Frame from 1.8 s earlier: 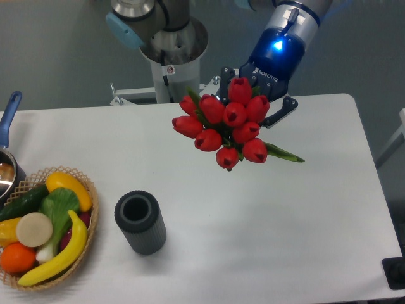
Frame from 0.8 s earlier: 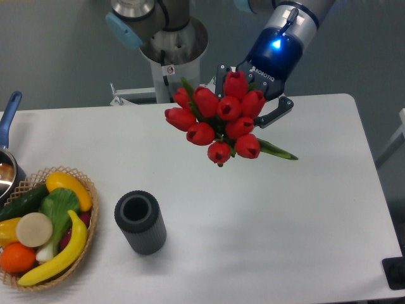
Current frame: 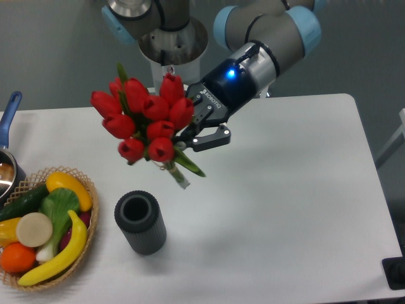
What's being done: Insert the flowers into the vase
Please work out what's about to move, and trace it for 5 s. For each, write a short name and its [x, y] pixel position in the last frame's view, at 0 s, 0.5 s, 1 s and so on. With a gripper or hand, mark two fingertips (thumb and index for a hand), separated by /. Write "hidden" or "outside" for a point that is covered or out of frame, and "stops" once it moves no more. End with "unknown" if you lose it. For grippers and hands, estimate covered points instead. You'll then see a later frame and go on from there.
red tulip bouquet: [147, 125] [122, 127] [115, 135] [114, 146] [117, 159] [123, 175] [129, 190] [132, 198] [132, 199] [132, 201] [132, 203]
gripper: [162, 154]/[148, 138] [132, 159]/[121, 142] [123, 164]/[113, 148] [120, 175]/[110, 158] [123, 187]/[114, 169] [129, 199]/[120, 182] [134, 205]/[125, 188] [137, 212]/[128, 196] [137, 213]/[128, 198] [137, 214]/[129, 199] [138, 218]/[130, 202]

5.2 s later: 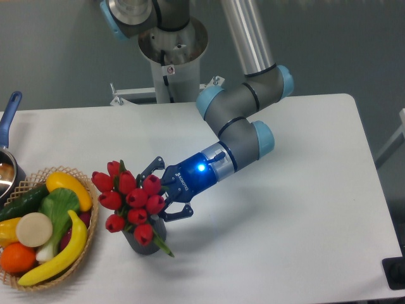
red tulip bouquet: [132, 204] [128, 205] [126, 202] [128, 203] [138, 202] [135, 203] [134, 205] [133, 207] [133, 207] [136, 203] [132, 191]
dark grey ribbed vase: [140, 223] [140, 223] [140, 223] [140, 223] [140, 223] [140, 223] [140, 223] [140, 223] [140, 222] [140, 220] [136, 210]
human hand: outside outside outside outside outside outside outside outside outside [122, 242]/[166, 217] [122, 232]/[160, 206]
gripper: [140, 219]/[129, 201] [145, 222]/[128, 192] [148, 224]/[128, 188] [152, 225]/[131, 190] [160, 223]/[138, 189] [160, 224]/[139, 191] [167, 218]/[144, 187] [171, 219]/[149, 188] [220, 199]/[193, 176] [281, 143]/[246, 129] [301, 106]/[270, 92]

